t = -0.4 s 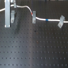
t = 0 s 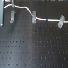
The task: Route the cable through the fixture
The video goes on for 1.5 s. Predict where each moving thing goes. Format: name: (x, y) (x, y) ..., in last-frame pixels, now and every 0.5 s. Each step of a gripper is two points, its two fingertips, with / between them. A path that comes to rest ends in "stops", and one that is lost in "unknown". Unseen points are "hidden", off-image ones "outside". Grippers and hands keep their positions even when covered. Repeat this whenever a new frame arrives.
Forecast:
robot gripper: (13, 7)/(13, 6) (10, 11)/(11, 9) (9, 11)/(10, 9) (9, 12)/(10, 10)

